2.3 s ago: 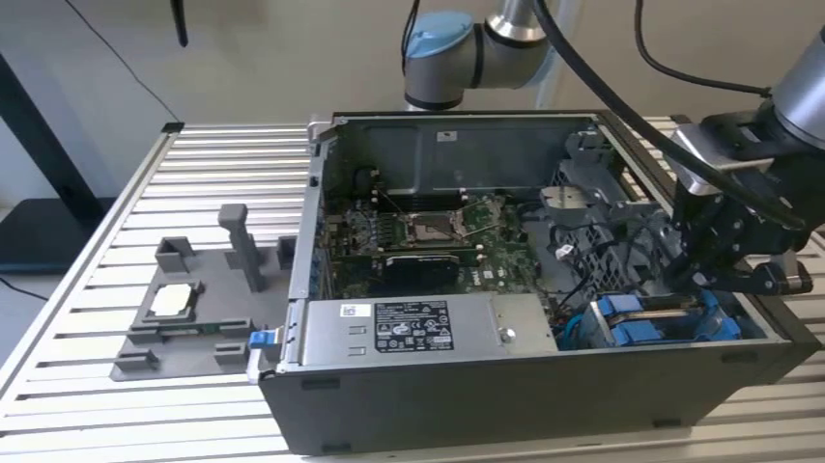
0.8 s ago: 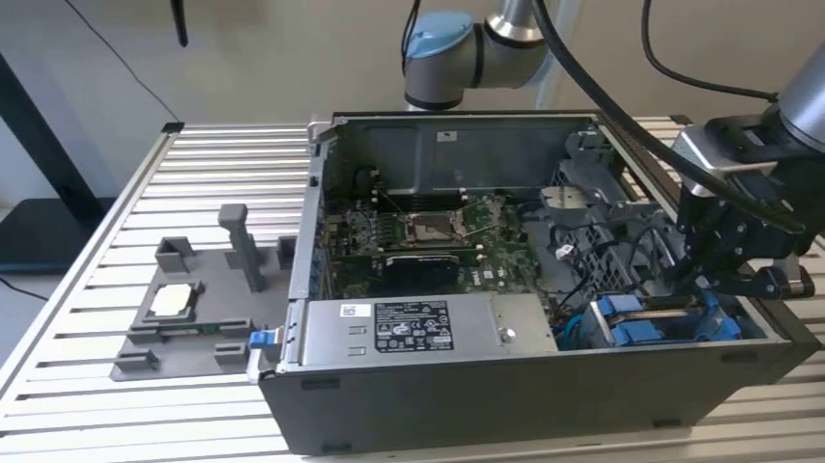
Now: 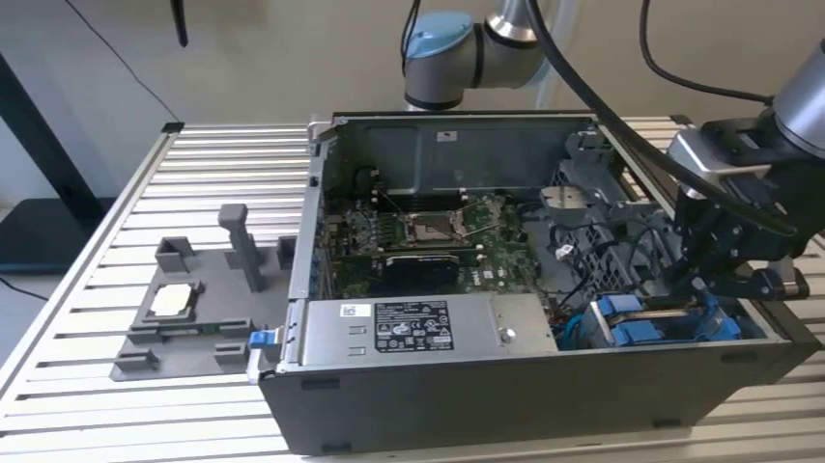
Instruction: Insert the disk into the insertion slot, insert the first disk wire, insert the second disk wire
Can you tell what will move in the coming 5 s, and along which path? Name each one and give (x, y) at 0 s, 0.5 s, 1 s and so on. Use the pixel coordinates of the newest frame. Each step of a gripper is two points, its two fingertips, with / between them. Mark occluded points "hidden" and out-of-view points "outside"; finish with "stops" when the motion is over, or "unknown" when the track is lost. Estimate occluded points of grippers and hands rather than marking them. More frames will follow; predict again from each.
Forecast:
gripper: (676, 279)/(681, 288) (675, 280)/(680, 288) (674, 281)/(678, 289) (672, 281)/(677, 289) (671, 283)/(676, 291) (669, 286)/(673, 294) (668, 286)/(673, 294) (666, 282)/(675, 298) (673, 268)/(685, 288) (682, 252)/(695, 272) (688, 238)/(701, 259)

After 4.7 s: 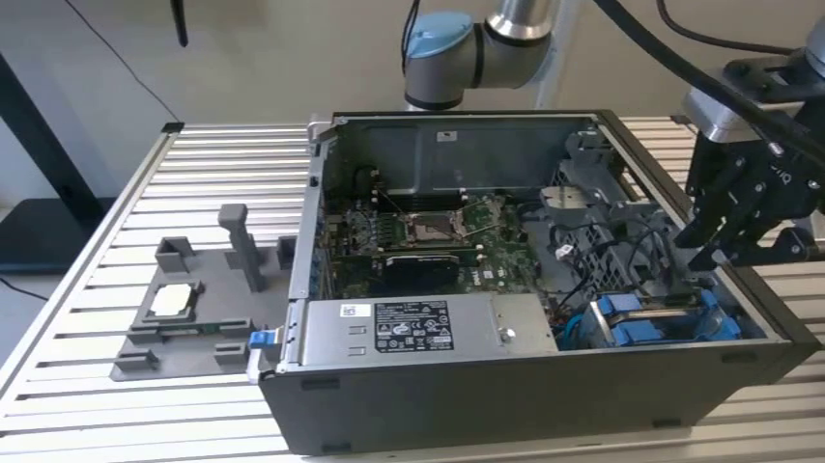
gripper: (686, 245)/(698, 266) (687, 235)/(700, 255) (682, 225)/(694, 245) (677, 216)/(688, 235) (671, 210)/(682, 228) (669, 209)/(680, 228) (667, 209)/(679, 227) (659, 206)/(670, 223) (651, 206)/(662, 224) (641, 206)/(651, 224) (630, 207)/(641, 225)

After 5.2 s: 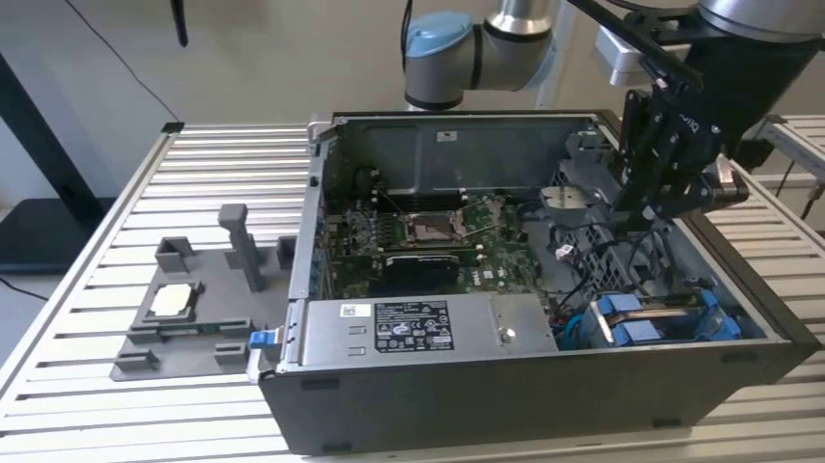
gripper: (626, 208)/(636, 226) (616, 212)/(627, 230) (612, 216)/(623, 233) (607, 217)/(619, 235) (606, 218)/(617, 236) (606, 219)/(617, 236) (611, 227)/(612, 228) stops

